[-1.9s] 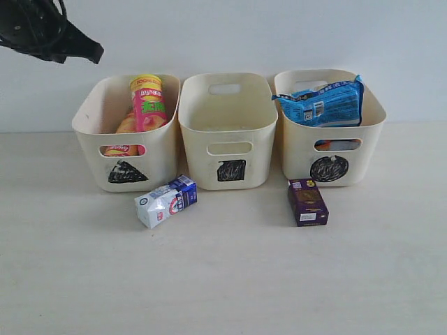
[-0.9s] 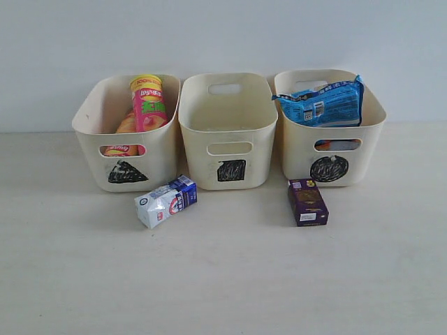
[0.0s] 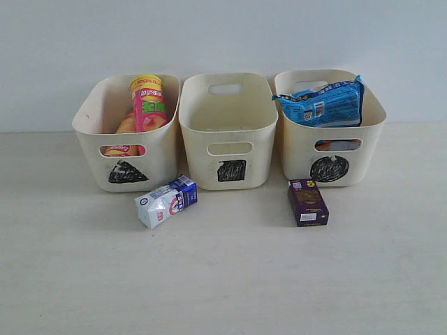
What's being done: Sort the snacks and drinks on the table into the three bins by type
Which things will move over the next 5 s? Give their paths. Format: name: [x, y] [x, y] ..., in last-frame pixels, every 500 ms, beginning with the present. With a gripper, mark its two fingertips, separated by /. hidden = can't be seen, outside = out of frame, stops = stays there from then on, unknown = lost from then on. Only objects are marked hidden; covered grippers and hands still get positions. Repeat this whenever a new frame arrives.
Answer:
robot's right gripper: outside outside outside outside outside outside outside [364, 153]/[364, 153] [303, 210]/[339, 197] [272, 203]/[328, 193] [280, 211]/[331, 205]

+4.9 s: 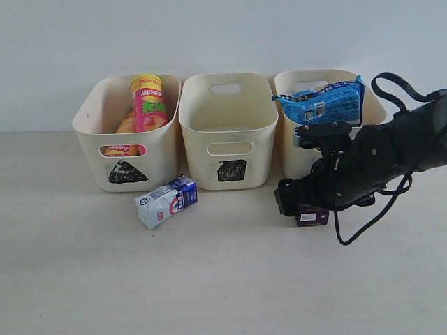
purple drink box: [308, 202] [308, 202] [296, 173] [280, 135] [264, 98] [232, 89] [222, 128] [225, 154] stops
robot's right gripper: [280, 210]/[331, 203] [277, 216]/[326, 209] [290, 216]/[314, 211] [286, 224]/[309, 213] [259, 128]/[286, 118] [214, 96]/[238, 88] [204, 108]/[234, 101] [203, 118]/[240, 108] [235, 112]/[237, 112] [192, 174]/[192, 174] [153, 179]/[153, 179]

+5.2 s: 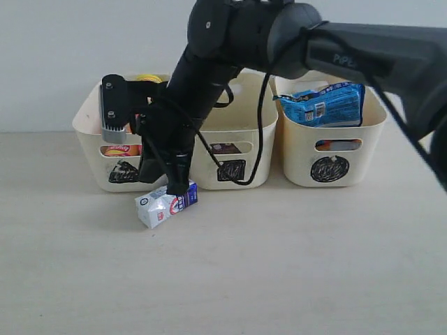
blue and white milk carton: [166, 201] [166, 201] [166, 201] [166, 202] [167, 205] [168, 203] [161, 178] [172, 145] [186, 110] [201, 75] [224, 80]
robot's right gripper: [142, 178]/[142, 178] [142, 195]/[142, 195] [153, 220]/[132, 171] [156, 230]/[136, 181] [161, 222]/[150, 198] [158, 229]/[147, 205] [145, 199]/[141, 171] [154, 172]/[164, 142] [165, 102]/[192, 83] [176, 69]/[205, 59] [206, 67]/[233, 64]

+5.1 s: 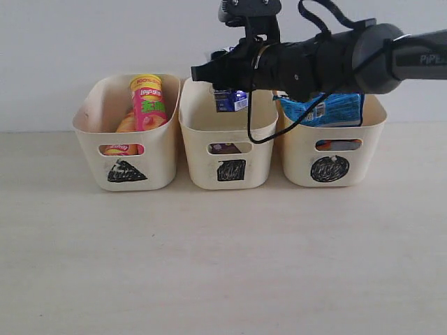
blue and white milk carton: [228, 81] [232, 107] [237, 132] [238, 142] stops
robot's right gripper: [208, 71]/[234, 69] [211, 89]/[235, 87] [204, 90]/[247, 86] [272, 86]/[273, 86] [403, 116]/[404, 116] outside outside outside outside outside outside

